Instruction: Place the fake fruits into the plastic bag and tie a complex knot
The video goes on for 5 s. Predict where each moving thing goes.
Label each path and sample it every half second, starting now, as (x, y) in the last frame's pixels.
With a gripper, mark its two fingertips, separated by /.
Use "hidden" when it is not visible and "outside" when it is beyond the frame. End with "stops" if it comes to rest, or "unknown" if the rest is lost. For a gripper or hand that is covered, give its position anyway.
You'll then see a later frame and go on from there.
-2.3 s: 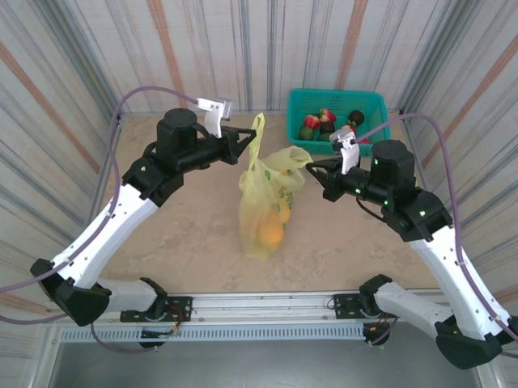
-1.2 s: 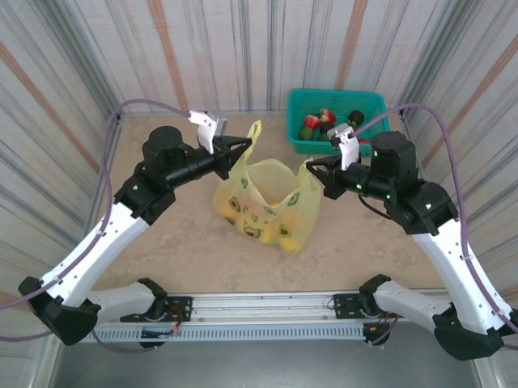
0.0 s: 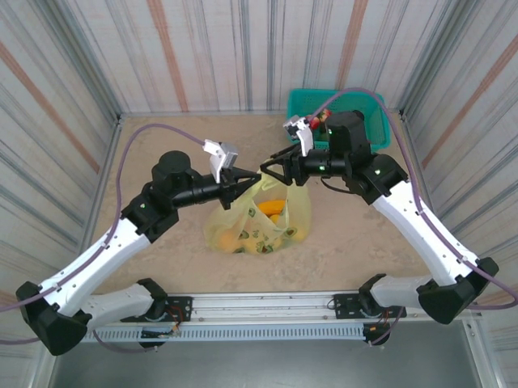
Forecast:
robot's left gripper: (260, 177)/(260, 177) (255, 180)/(256, 181) (251, 191)/(258, 200) (256, 189)/(258, 190) (255, 193)/(255, 193) (250, 194)/(250, 194) (250, 195)/(250, 195) (250, 192)/(250, 193) (253, 191)/(253, 191) (250, 194)/(251, 194) (249, 194)/(253, 201)
robot's right gripper: (262, 168)/(272, 160) (258, 164)/(258, 164) (257, 160)/(257, 160) (257, 160)/(257, 160) (293, 172)/(300, 160) (287, 206)/(291, 187) (274, 187)/(277, 167) (268, 177)/(268, 177) (262, 183)/(262, 183) (253, 194)/(253, 194) (253, 201)/(253, 201)

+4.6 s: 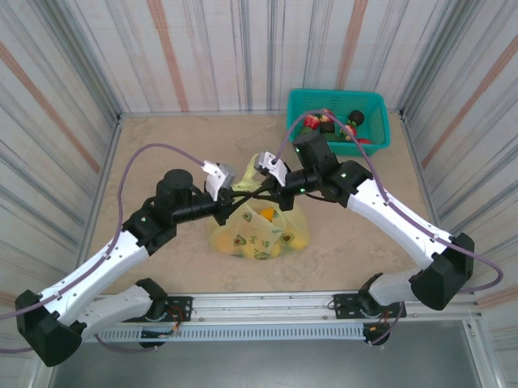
robot's left gripper: (250, 195)/(250, 196) (249, 194)/(254, 203) (247, 192)/(254, 205) (252, 197)/(252, 198) (253, 196)/(253, 197) (254, 197)/(254, 197) (251, 192)/(252, 193) (251, 190)/(252, 190) (253, 188)/(253, 189) (254, 192)/(254, 192) (252, 196)/(252, 196)
robot's right gripper: (253, 196)/(253, 196) (253, 202)/(253, 202) (255, 208)/(255, 208) (260, 204)/(261, 198) (266, 170)/(275, 161) (256, 158)/(258, 156) (262, 156)/(262, 156) (268, 150)/(268, 150) (267, 210)/(267, 210) (266, 206)/(266, 206) (265, 198)/(265, 198)

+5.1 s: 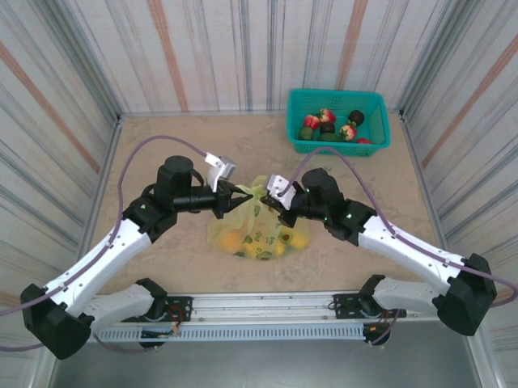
yellow plastic bag of fruit: (259, 221) (257, 222) (247, 226) (246, 226) (246, 227) (246, 228) (246, 228) (246, 228) (247, 228) (251, 231) (258, 237)
robot's left gripper: (251, 195)/(252, 195) (249, 194)/(250, 195) (234, 193)/(242, 203) (213, 182)/(222, 188) (218, 186)/(232, 192) (226, 179)/(244, 180) (233, 192)/(245, 192) (237, 194)/(248, 194) (245, 193)/(245, 193) (256, 202)/(256, 202) (261, 208)/(261, 208)
robot's right gripper: (262, 201)/(262, 200) (245, 198)/(246, 196) (240, 194)/(241, 192) (239, 199)/(240, 197) (239, 200)/(240, 199) (239, 203)/(240, 201) (239, 203)/(240, 201) (239, 203)/(240, 201) (241, 208)/(245, 199) (284, 182)/(292, 173) (274, 173)/(281, 167)

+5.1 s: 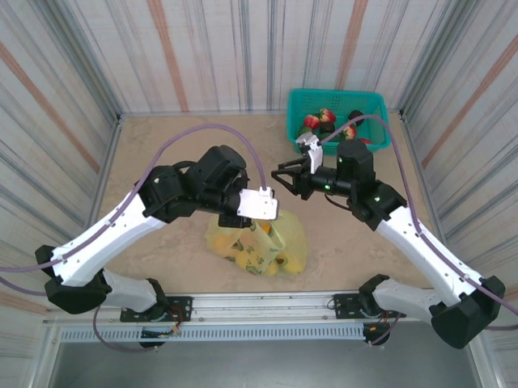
yellow plastic bag of fruit: (259, 238) (260, 235) (267, 212) (271, 205) (271, 207) (271, 209) stops
robot's left gripper: (261, 208)/(261, 209) (260, 203)/(260, 203) (270, 176)/(270, 176) (273, 198)/(272, 198) (271, 196)/(271, 197) (270, 200)/(269, 200) (268, 202)/(268, 202) (267, 203)/(267, 203) (270, 201)/(270, 201) (275, 210)/(274, 215) (263, 205)/(268, 222)
robot's right gripper: (273, 174)/(279, 168) (263, 173)/(266, 171) (276, 155)/(283, 156) (278, 156)/(287, 159) (260, 178)/(270, 181) (259, 186)/(273, 189) (255, 194)/(267, 200) (260, 189)/(262, 191) (266, 183)/(266, 183) stops

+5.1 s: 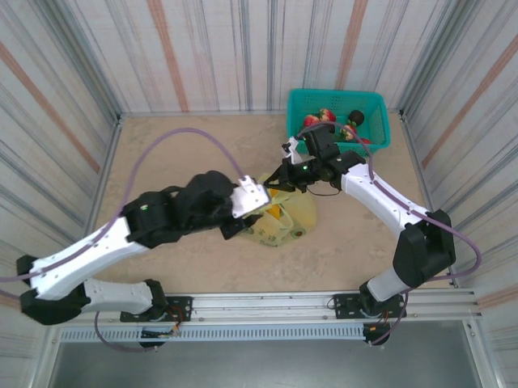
robot's left gripper: (250, 198)/(260, 216) (230, 216)/(245, 231) (238, 219)/(253, 232) (252, 219)/(252, 219) (240, 224)/(240, 224) (227, 249)/(228, 249) (245, 230)/(247, 232) (208, 169)/(240, 184) (171, 164)/(200, 175) (166, 181)/(193, 187) (160, 180)/(187, 182)
robot's right gripper: (265, 185)/(265, 185) (264, 186)/(264, 186) (262, 188)/(262, 188) (262, 187)/(262, 187) (276, 174)/(276, 174) (304, 169)/(304, 169) (297, 149)/(305, 154) (298, 140)/(330, 140) (313, 167)/(342, 157) (349, 187)/(376, 190) (345, 174)/(371, 176)

